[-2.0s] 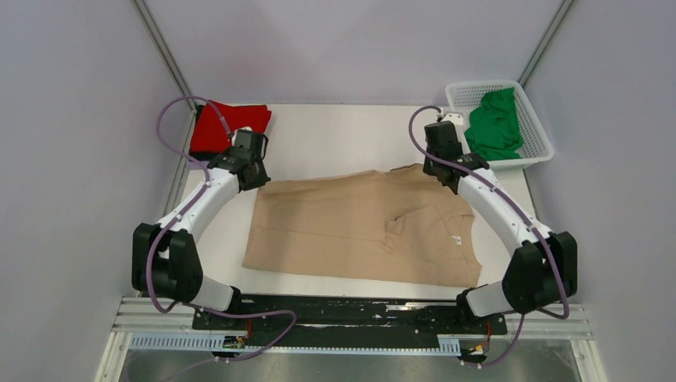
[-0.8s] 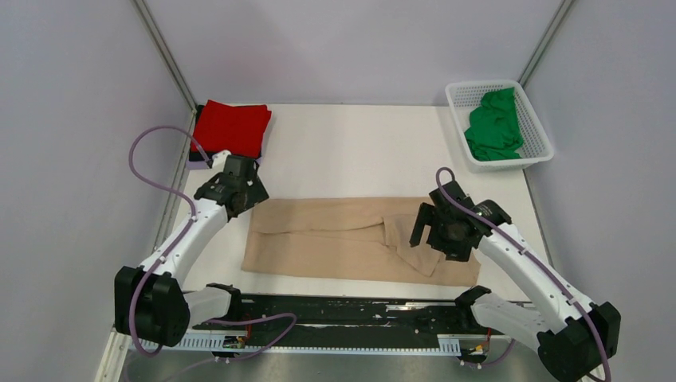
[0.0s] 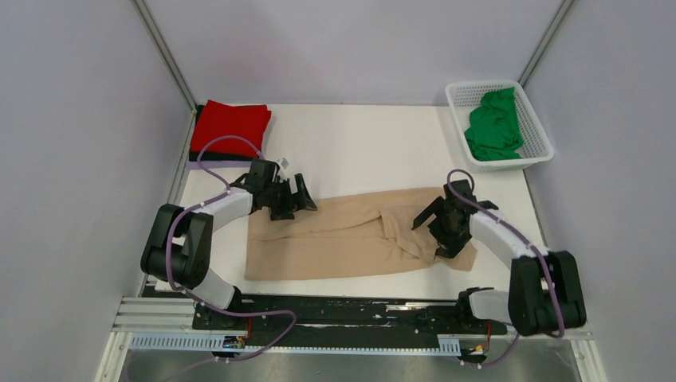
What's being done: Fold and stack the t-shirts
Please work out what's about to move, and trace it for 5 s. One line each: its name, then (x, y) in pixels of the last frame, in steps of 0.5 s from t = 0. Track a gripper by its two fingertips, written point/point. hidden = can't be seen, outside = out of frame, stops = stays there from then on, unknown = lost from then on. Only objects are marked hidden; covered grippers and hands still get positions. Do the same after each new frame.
tan t-shirt: (356, 234) (354, 204) (360, 197) (360, 197) (360, 197) (360, 197) (361, 195) (365, 181) (365, 169) stops
robot's left gripper: (295, 217)/(316, 209) (318, 241)/(341, 238) (333, 249)/(356, 248) (301, 254)/(328, 257) (302, 273)/(313, 274) (308, 276)/(308, 276) (307, 276)/(307, 276) (324, 242)/(324, 242) (332, 179)/(332, 179) (334, 166)/(335, 166) (315, 158)/(339, 154)
robot's right gripper: (414, 229)/(436, 252) (391, 137)/(412, 149) (382, 116)/(402, 121) (399, 121)/(424, 127) (374, 231)/(399, 229) (370, 289)/(390, 282) (383, 292)/(387, 291) (384, 253)/(385, 253) (392, 189)/(394, 190) (396, 177)/(398, 177) (388, 165)/(412, 172)

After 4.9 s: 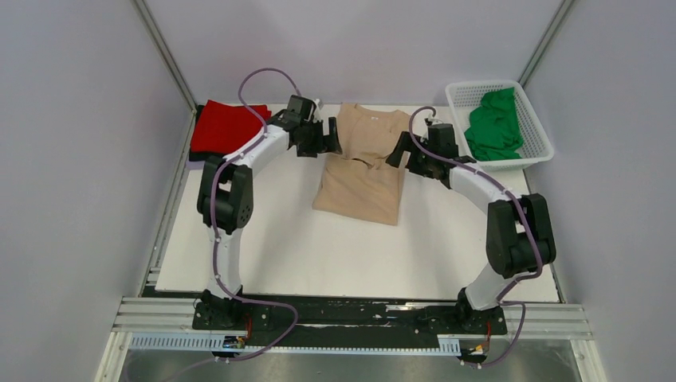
tan t-shirt: (365, 165) (365, 165) (365, 165) (367, 166) (365, 190) (366, 189) (369, 183) (372, 179) (373, 179) (370, 180) (358, 199)
robot's left gripper: (318, 156)/(342, 152) (298, 204)/(322, 200) (314, 211)/(323, 208) (325, 208)/(325, 208) (310, 234)/(310, 234) (320, 178)/(320, 178) (337, 145)/(337, 145) (346, 141)/(346, 141) (325, 139)/(346, 135) (349, 179)/(368, 174) (336, 206)/(356, 203)
robot's right gripper: (387, 161)/(412, 168) (384, 209)/(407, 218) (387, 218)/(398, 225) (388, 219)/(389, 219) (380, 252)/(381, 252) (394, 210)/(395, 210) (413, 177)/(413, 178) (416, 164)/(417, 164) (407, 150)/(423, 165) (382, 182)/(397, 199) (379, 204)/(395, 219)

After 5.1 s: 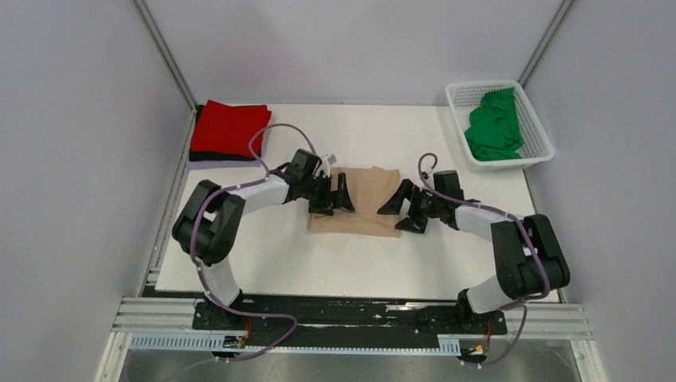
tan t-shirt: (356, 202) (345, 209) (345, 209) (340, 199) (286, 152) (252, 125) (243, 110) (232, 119) (225, 122) stops
robot's left gripper: (332, 213)/(353, 210) (290, 195)/(317, 190) (305, 202)/(322, 199) (313, 186)/(313, 186) (264, 125)/(264, 125) (240, 95)/(240, 95) (228, 81)/(228, 81) (215, 92)/(215, 92) (193, 95)/(204, 97) (193, 99)/(221, 99) (219, 130)/(244, 121)
robot's right gripper: (379, 210)/(396, 225) (400, 192)/(421, 204) (412, 198)/(437, 211) (428, 197)/(455, 211) (432, 198)/(459, 213) (432, 200)/(459, 215) (432, 204)/(459, 219) (435, 209)/(463, 225) (438, 210)/(466, 225) (437, 203)/(465, 219) (433, 197)/(461, 212)

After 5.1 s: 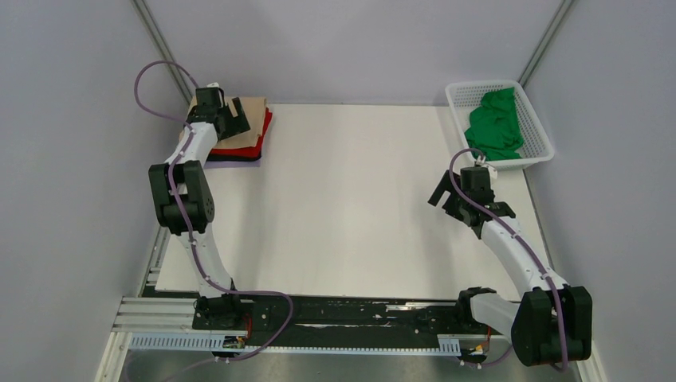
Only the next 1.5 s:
robot's left gripper: (222, 136)/(247, 127) (225, 136)/(250, 127) (245, 168)/(271, 161) (240, 196)/(268, 188)

